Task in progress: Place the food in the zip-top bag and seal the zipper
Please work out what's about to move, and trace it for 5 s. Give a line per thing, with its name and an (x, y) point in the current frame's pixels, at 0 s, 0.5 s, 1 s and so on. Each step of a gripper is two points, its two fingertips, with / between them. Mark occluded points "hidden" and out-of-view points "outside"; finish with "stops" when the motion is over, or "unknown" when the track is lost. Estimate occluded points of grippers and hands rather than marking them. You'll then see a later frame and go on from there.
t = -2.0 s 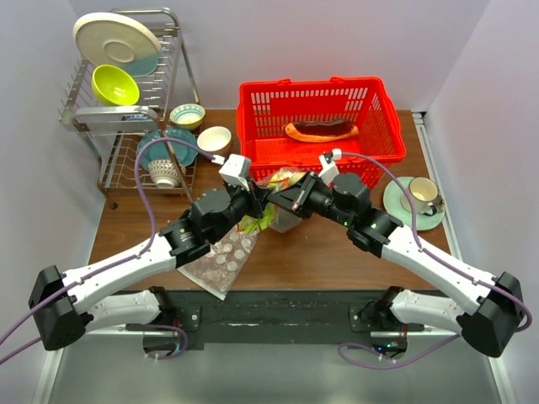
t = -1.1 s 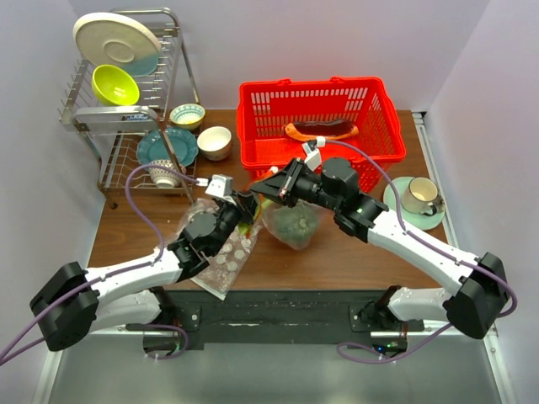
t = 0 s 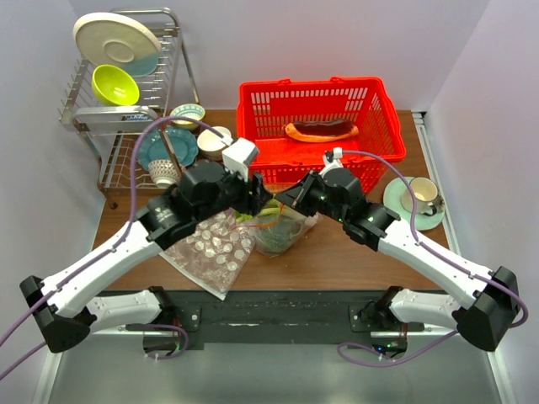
celery stalk: (275, 215) (275, 210) (274, 210) (273, 210) (273, 210) (273, 211) (276, 213) (277, 214) (275, 212) (289, 230) (283, 227)
robot's left gripper: (257, 186)/(272, 194) (241, 185)/(251, 189) (245, 181)/(255, 186) (255, 177)/(262, 182) (252, 169)/(264, 178) (259, 179)/(265, 183) (272, 190)/(272, 190) (279, 198)/(279, 198) (274, 191)/(274, 191) (264, 199)/(264, 199) (260, 198)/(260, 198)
robot's right gripper: (277, 196)/(277, 196) (277, 197)/(277, 197) (279, 198)/(279, 198) (279, 198)/(279, 198) (279, 198)/(279, 198) (279, 198)/(279, 198) (284, 200)/(284, 200) (288, 196)/(288, 196) (291, 200)/(291, 200) (304, 229)/(322, 224) (314, 119)/(337, 119)

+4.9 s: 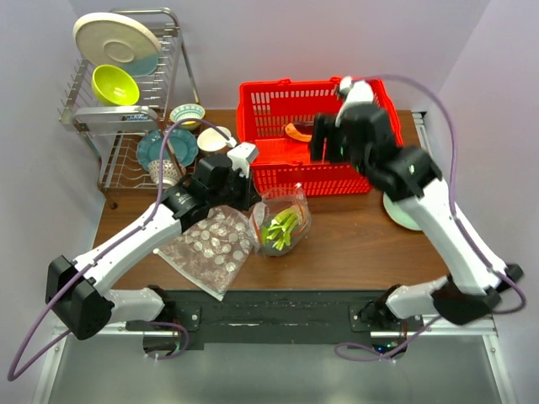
clear zip-top bag with orange zipper: (280, 221) (280, 222) (280, 228) (281, 228) (281, 229) (280, 231) (269, 229) (260, 227) (257, 224) (256, 220) (254, 220)
celery stalk: (283, 227) (285, 228) (279, 233) (279, 234) (281, 237) (280, 242) (268, 249) (259, 253) (259, 249) (257, 246) (248, 248)
round green melon: (277, 235) (277, 235) (276, 238) (276, 238) (275, 237) (272, 236) (261, 235) (253, 234) (251, 230) (251, 225) (248, 224)
polka-dot plastic bag: (210, 248) (210, 248) (208, 249) (208, 249) (208, 250) (206, 251) (195, 249) (187, 247) stops
red plastic basket: (319, 135) (321, 141) (330, 155) (329, 151) (324, 142) (322, 136) stops
dark red steak with orange rind: (321, 130) (323, 133) (336, 161) (335, 170) (335, 162) (335, 157) stops
robot's left gripper: (260, 198)/(260, 198) (260, 199)/(260, 199) (259, 200)/(259, 200) (259, 200)/(259, 200) (260, 199)/(260, 199) (264, 209)/(264, 209) (266, 197)/(266, 197) (258, 191)/(258, 191) (256, 190)/(256, 190) (255, 185)/(255, 185) (254, 182)/(254, 182)
robot's right gripper: (310, 146)/(334, 144) (320, 169)/(334, 171) (326, 175)/(342, 177) (316, 142)/(328, 144) (309, 111)/(321, 115) (299, 113)/(312, 112) (325, 196)/(336, 185) (317, 223)/(324, 207) (310, 226)/(314, 206) (296, 225)/(299, 207) (282, 229)/(284, 211)

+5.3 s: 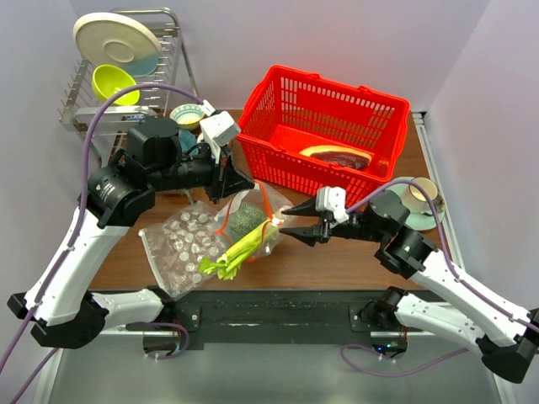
clear zip-top bag with orange zipper: (253, 220) (262, 228) (270, 236) (269, 232) (271, 229) (274, 233) (276, 237) (277, 240) (279, 243) (275, 244) (276, 246)
celery stalk: (243, 249) (250, 246) (257, 243) (258, 235) (261, 229) (264, 231) (268, 234) (267, 236) (264, 237) stops
round green melon: (247, 224) (258, 240) (269, 254) (267, 246) (264, 241) (264, 245) (265, 250) (267, 252) (268, 252) (262, 252) (263, 255)
robot's left gripper: (254, 183)/(254, 183) (253, 182)/(253, 182) (245, 199)/(245, 199) (242, 184)/(254, 204) (258, 179)/(265, 201) (267, 191)/(270, 216) (263, 193)/(267, 230) (259, 199)/(263, 235) (263, 214)/(263, 214) stops
robot's right gripper: (279, 229)/(281, 213) (279, 214)/(279, 214) (281, 213)/(281, 213) (278, 213)/(278, 213) (275, 210)/(275, 210) (271, 213)/(271, 213) (270, 211)/(270, 211) (270, 212)/(270, 212) (269, 214)/(269, 214) (279, 224)/(284, 205) (276, 222)/(279, 206)

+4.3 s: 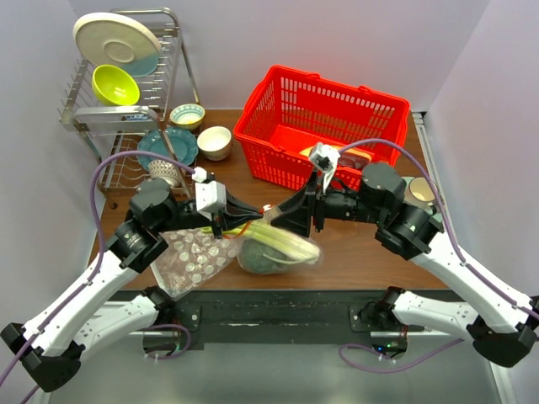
clear zip-top bag with orange zipper: (275, 243) (275, 245) (276, 247) (277, 248) (277, 248) (280, 239) (284, 229) (284, 234) (282, 239) (294, 254) (308, 271)
celery stalk: (264, 238) (263, 239) (262, 241) (261, 241) (261, 241) (269, 232) (278, 223) (277, 229) (275, 234) (285, 248) (297, 263)
round green melon: (262, 252) (263, 254) (264, 256) (265, 256) (265, 256) (271, 249) (277, 241) (276, 246) (275, 251) (284, 266) (296, 283)
robot's left gripper: (263, 213)/(263, 213) (263, 215)/(263, 215) (263, 217)/(263, 217) (263, 217)/(263, 217) (264, 218)/(264, 218) (261, 203)/(263, 223) (220, 186)/(227, 193) (211, 197)/(211, 197) (199, 198)/(214, 202) (204, 216)/(220, 230) (225, 216)/(235, 241)
robot's right gripper: (271, 221)/(276, 208) (277, 224)/(281, 204) (275, 219)/(276, 210) (273, 221)/(275, 207) (270, 217)/(270, 214) (273, 209)/(273, 209) (282, 202)/(282, 202) (279, 203)/(279, 203) (279, 207)/(279, 207) (302, 218)/(302, 218) (317, 236)/(317, 236)

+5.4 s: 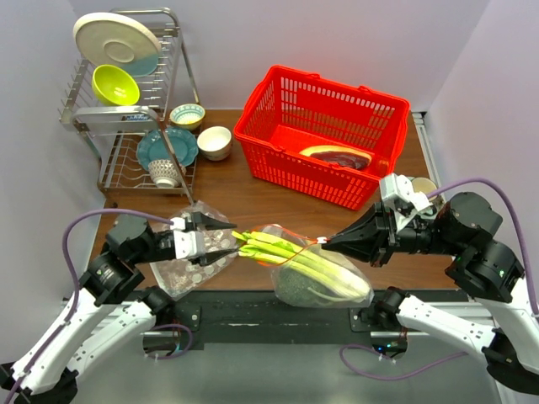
clear zip-top bag with orange zipper: (317, 270) (316, 268) (308, 265) (292, 257) (284, 247) (291, 239) (301, 238) (297, 240) (299, 244) (302, 252) (298, 258)
celery stalk: (304, 263) (304, 262) (299, 258) (287, 248) (280, 239) (286, 230) (293, 228) (295, 234) (297, 237) (299, 242) (293, 248)
round green melon: (304, 281) (303, 279) (297, 275) (284, 268) (276, 258) (284, 247) (293, 246) (290, 250) (292, 254) (295, 261) (289, 265)
robot's left gripper: (237, 226)/(240, 246) (241, 235)/(241, 235) (240, 227)/(240, 227) (246, 225)/(246, 225) (243, 212)/(243, 212) (241, 206)/(241, 206) (244, 202)/(244, 202) (255, 207)/(255, 207) (266, 215)/(266, 215) (266, 222)/(266, 222) (251, 207)/(259, 217)
robot's right gripper: (320, 241)/(320, 241) (320, 240)/(320, 240) (314, 237)/(314, 237) (305, 233)/(305, 233) (307, 218)/(307, 218) (305, 215)/(305, 215) (302, 213)/(302, 213) (299, 215)/(299, 215) (296, 216)/(296, 216) (298, 219)/(298, 219) (295, 226)/(295, 226)

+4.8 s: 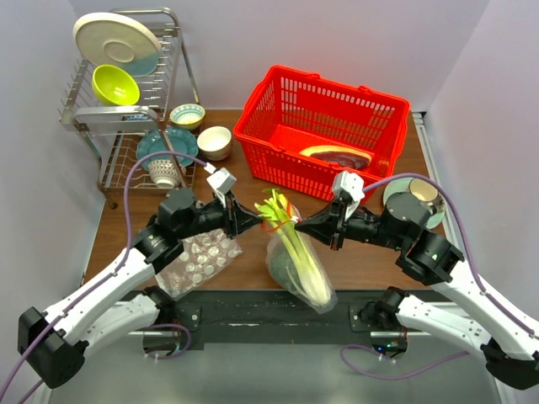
clear zip-top bag with orange zipper: (299, 259) (296, 254) (296, 258) (300, 264) (298, 273) (307, 276) (315, 313) (315, 319) stops
celery stalk: (296, 248) (286, 246) (285, 251) (287, 256) (283, 266) (299, 268) (316, 318) (319, 332) (320, 338) stops
round green melon: (291, 267) (284, 262) (282, 268) (287, 272) (283, 282) (294, 285) (298, 291) (300, 298) stops
robot's left gripper: (261, 218)/(262, 219) (229, 189)/(247, 209) (215, 185)/(241, 204) (216, 204)/(234, 232) (227, 228)/(232, 264) (229, 228)/(231, 265) (242, 227)/(245, 261) (269, 241)/(278, 263) (269, 257)/(282, 268) (257, 281)/(268, 281) (260, 281)/(268, 278)
robot's right gripper: (295, 224)/(295, 224) (294, 228)/(294, 228) (294, 229)/(294, 229) (294, 235)/(294, 235) (297, 245)/(297, 244) (302, 245)/(302, 245) (301, 258)/(304, 234) (298, 260)/(312, 245) (316, 261)/(339, 254) (328, 273)/(348, 276) (323, 271)/(340, 274)

